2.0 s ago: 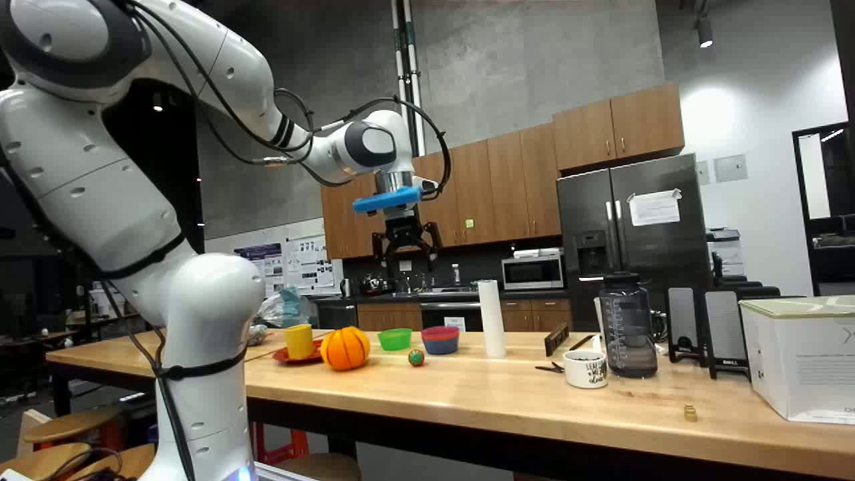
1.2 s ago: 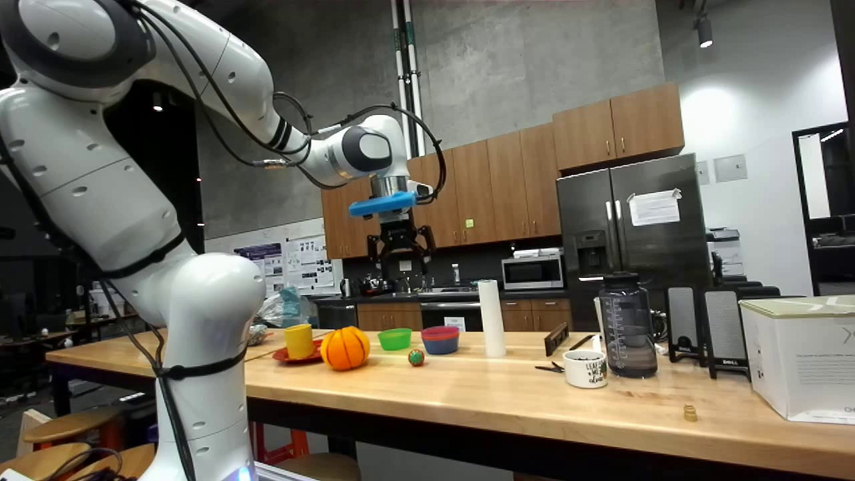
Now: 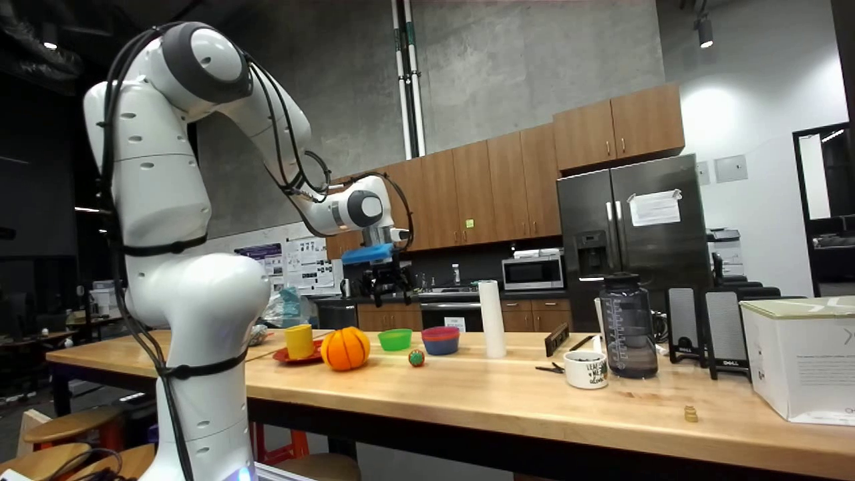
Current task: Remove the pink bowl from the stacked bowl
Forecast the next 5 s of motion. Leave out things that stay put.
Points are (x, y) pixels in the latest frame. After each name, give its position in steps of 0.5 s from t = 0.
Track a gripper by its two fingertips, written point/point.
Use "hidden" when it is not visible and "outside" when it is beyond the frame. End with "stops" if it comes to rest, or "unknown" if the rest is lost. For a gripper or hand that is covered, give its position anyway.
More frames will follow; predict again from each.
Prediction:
gripper: (409, 306)/(382, 309) (415, 314)/(391, 315) (439, 313)/(415, 313) (439, 313)/(415, 313) (438, 313)/(415, 313) (441, 316)/(419, 315) (448, 326)/(428, 324) (453, 333)/(437, 331) (455, 334)/(447, 333) stops

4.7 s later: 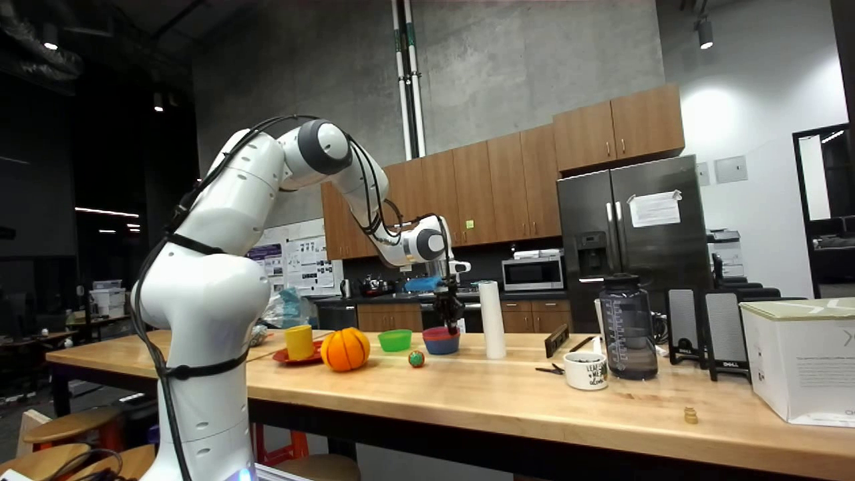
gripper: (454, 334)/(454, 334) (454, 333)/(453, 333) (452, 329)/(451, 329) (450, 327)/(450, 327) (454, 328)/(453, 328) (454, 332)/(447, 331) (454, 330)/(437, 329) stops

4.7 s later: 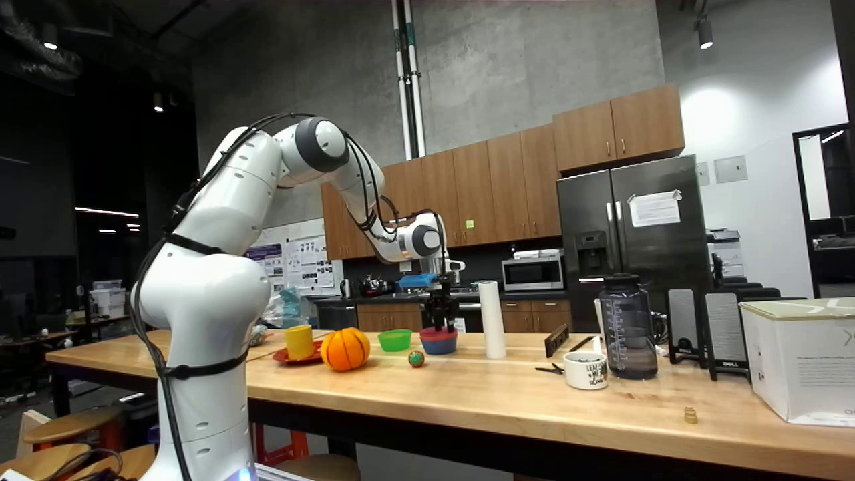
gripper: (451, 332)/(440, 331) (453, 331)/(434, 329) (449, 335)/(437, 333) (444, 335)/(443, 335) (444, 334)/(444, 333) (444, 328)/(443, 328) (445, 326)/(444, 326) (444, 321)/(443, 321) (450, 315)/(449, 315) (450, 317)/(449, 316) (458, 322)/(457, 321)

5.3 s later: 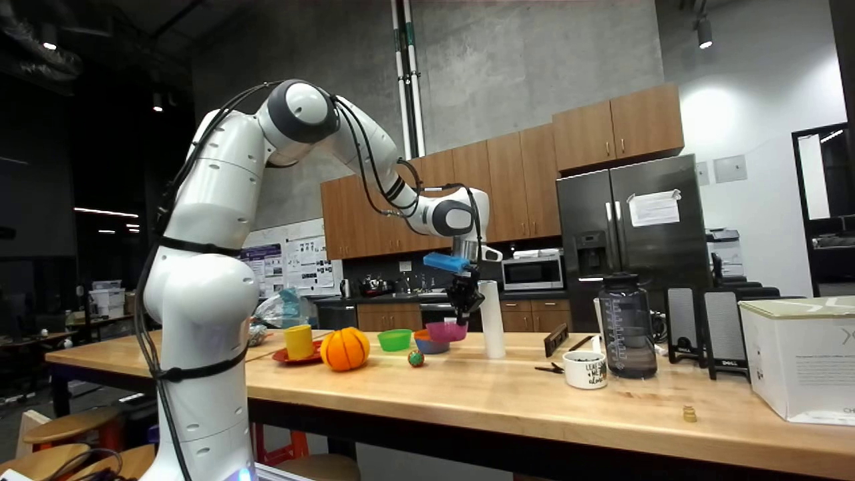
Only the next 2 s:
pink bowl: (446, 331) (449, 344) (449, 351) stops
gripper: (462, 326)/(461, 325) (465, 337)/(464, 336) (466, 348)/(465, 347) (474, 349)/(463, 345) (477, 334)/(454, 328)

